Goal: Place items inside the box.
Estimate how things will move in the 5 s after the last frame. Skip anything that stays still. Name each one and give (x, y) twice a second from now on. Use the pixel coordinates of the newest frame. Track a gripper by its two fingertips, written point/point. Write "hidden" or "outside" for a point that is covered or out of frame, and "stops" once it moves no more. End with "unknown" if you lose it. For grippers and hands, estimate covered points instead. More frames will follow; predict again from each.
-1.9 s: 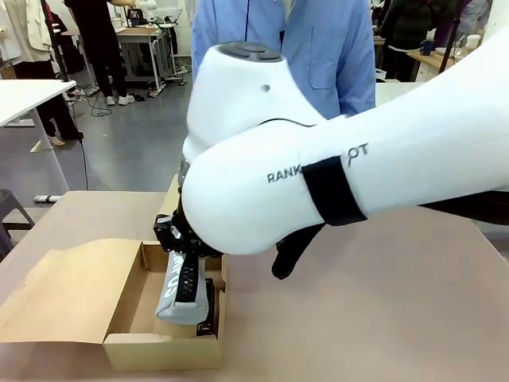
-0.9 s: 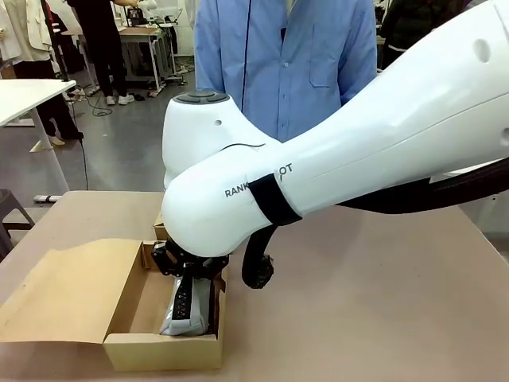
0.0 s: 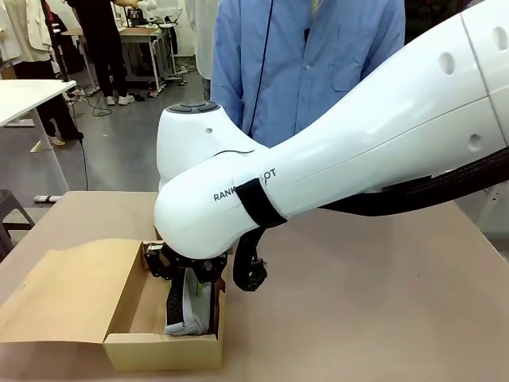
robot's right gripper: (197, 293)/(173, 290) (213, 261)/(167, 247) (243, 280)/(195, 262) (243, 264)/(198, 240) (361, 186)/(371, 112) outside outside outside stops

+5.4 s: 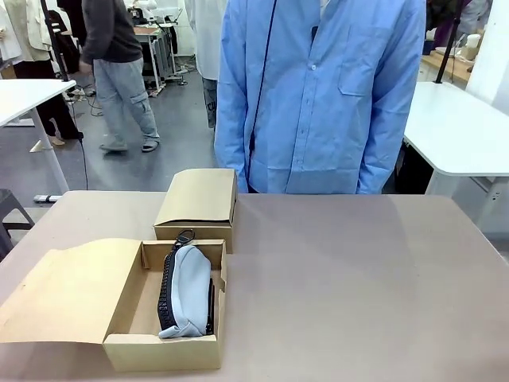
cardboard box with hinged lid: (124, 302) (124, 302) (124, 302) (124, 302) (124, 302) (135, 298) (146, 293) (159, 293) (171, 300) (171, 299) (170, 304)
robot's left gripper: outside outside outside/(5, 250) (1, 310)/(19, 273) (33, 313)/(50, 279) (38, 284)/(57, 250) (44, 255)/(72, 220) (129, 244)/(150, 212) (131, 243)/(150, 212) (177, 247)/(183, 214) (186, 275)/(195, 242)

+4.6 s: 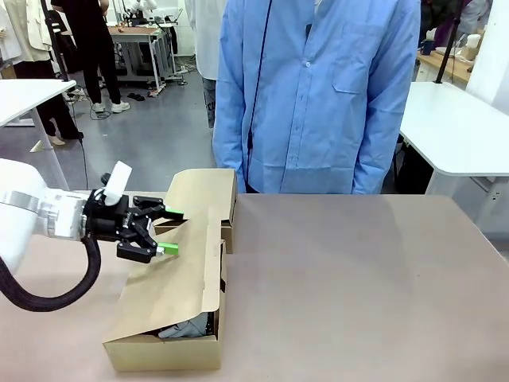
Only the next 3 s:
robot's left gripper: (182, 252)/(188, 220) (184, 276)/(194, 243) (179, 286)/(193, 252) (171, 273)/(184, 240) (102, 230)/(123, 224) (87, 204)/(98, 232) (90, 210)/(103, 231)

